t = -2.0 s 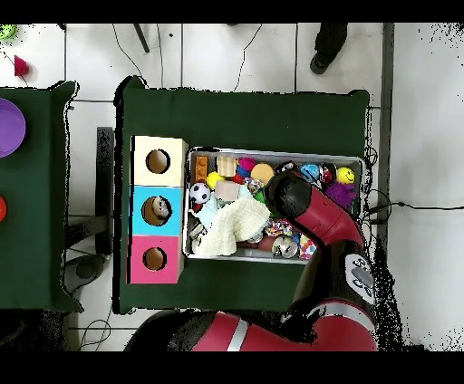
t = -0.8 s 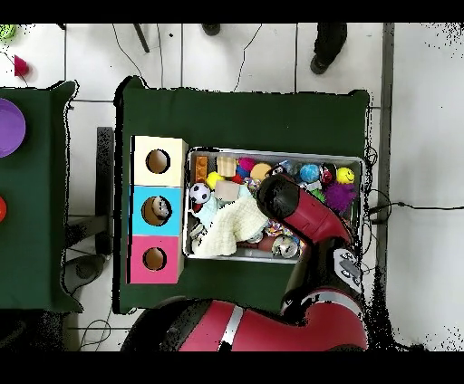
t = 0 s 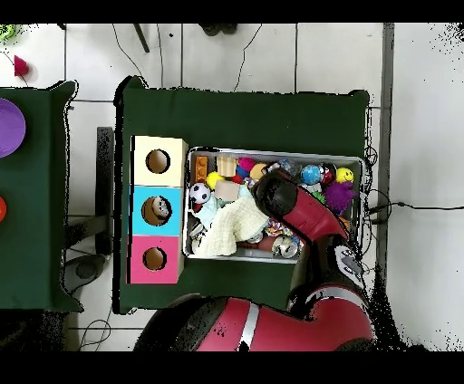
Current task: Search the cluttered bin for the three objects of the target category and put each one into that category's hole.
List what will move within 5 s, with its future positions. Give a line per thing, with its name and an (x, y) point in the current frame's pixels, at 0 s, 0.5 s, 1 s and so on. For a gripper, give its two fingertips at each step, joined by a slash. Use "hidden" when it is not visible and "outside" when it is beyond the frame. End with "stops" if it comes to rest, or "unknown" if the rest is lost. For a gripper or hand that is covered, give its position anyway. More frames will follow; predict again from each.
crumpled clear plastic bottle with blue label: (289, 171) (289, 171) (289, 171) (289, 171) (291, 172) (299, 170) (302, 170) stops
blue globe ball: (311, 174) (311, 174) (312, 175) (312, 174) (314, 174) (317, 176) (316, 179) (315, 180) (317, 180) (319, 178) (323, 174)
gripper: (277, 166)/(284, 177) (277, 164)/(284, 175) (276, 164)/(283, 174) (276, 163)/(284, 174) (278, 163)/(287, 173) (289, 164)/(297, 174) (295, 165)/(304, 175) (295, 166)/(304, 176) (297, 165)/(306, 176) (301, 161)/(310, 172) (306, 157)/(315, 168)

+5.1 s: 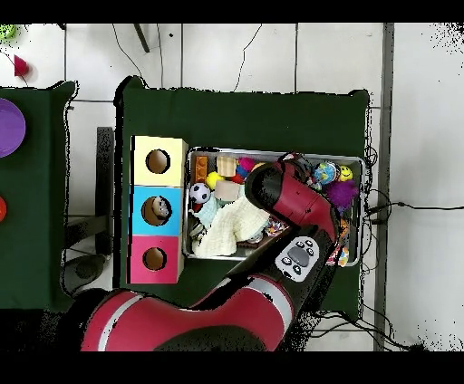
crumpled clear plastic bottle with blue label: (306, 171) (306, 171) (306, 171) (305, 171) (301, 172) (295, 173) stops
blue globe ball: (324, 173) (323, 174) (322, 175) (321, 174) (318, 173) (315, 170) stops
gripper: (306, 157)/(315, 168) (304, 155)/(312, 166) (302, 158)/(309, 170) (302, 159)/(309, 170) (299, 160)/(306, 172) (290, 173)/(298, 184) stops

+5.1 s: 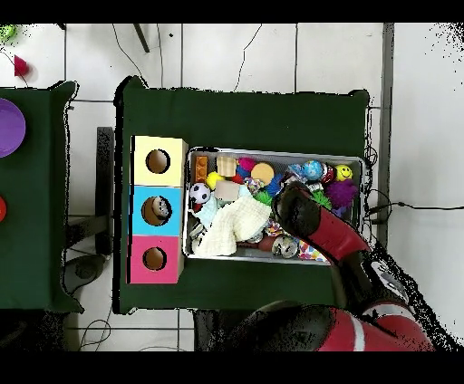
crumpled clear plastic bottle with blue label: (291, 175) (291, 175) (291, 175) (291, 175) (291, 175) (286, 177) (275, 181) (262, 188) (247, 198) (240, 203) (240, 203)
blue spiky ball: (278, 186) (278, 186) (278, 186) (278, 186) (278, 186) (278, 187) (278, 187) (278, 187) (277, 188) (270, 191) (268, 192)
gripper: (291, 176)/(298, 186) (290, 176)/(297, 186) (290, 177)/(296, 185) (288, 177)/(293, 185) (287, 177)/(293, 185) (281, 175)/(285, 180) (274, 177)/(276, 180) (262, 186)/(265, 189) (243, 199)/(246, 202) (237, 205)/(239, 208) (240, 206)/(242, 209)

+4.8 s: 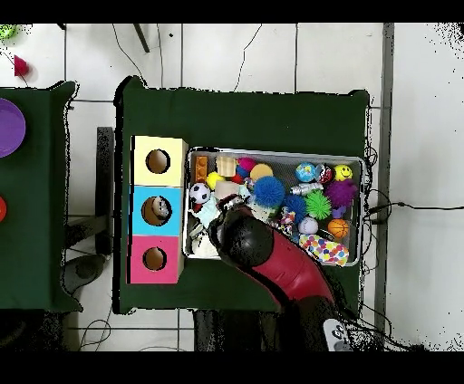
crumpled clear plastic bottle with blue label: (240, 203) (240, 202) (235, 200) (226, 199) (220, 199) (202, 204) (173, 212) (156, 215) (144, 212) (145, 210) (152, 212)
blue spiky ball: (268, 191) (268, 192) (265, 193) (260, 193) (256, 195) (249, 198) (238, 203) (209, 203) (194, 203) stops
gripper: (237, 205)/(239, 208) (240, 206)/(242, 209) (232, 203)/(233, 207) (218, 196)/(220, 201) (212, 194)/(213, 198) (198, 201)/(199, 206) (184, 213)/(185, 218) (161, 218)/(162, 223) (141, 211)/(141, 216) (149, 205)/(150, 210) (151, 215)/(153, 219)

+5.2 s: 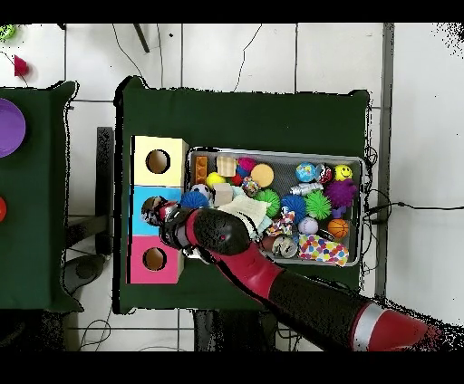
gripper: (151, 215)/(153, 220) (133, 236)/(141, 248) (127, 258)/(136, 271) (138, 248)/(147, 261) (144, 240)/(152, 253) (148, 238)/(156, 251) (154, 237)/(162, 249) (162, 233)/(170, 245) (175, 226)/(183, 238) (183, 221)/(190, 234) (181, 209)/(188, 223)

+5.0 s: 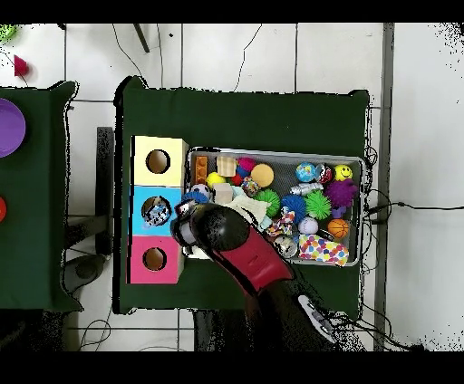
gripper: (181, 211)/(188, 224) (176, 204)/(182, 217) (175, 204)/(181, 217) (167, 208)/(174, 221) (157, 213)/(165, 227) (159, 210)/(166, 224) (169, 209)/(175, 222) (173, 215)/(173, 215) stops

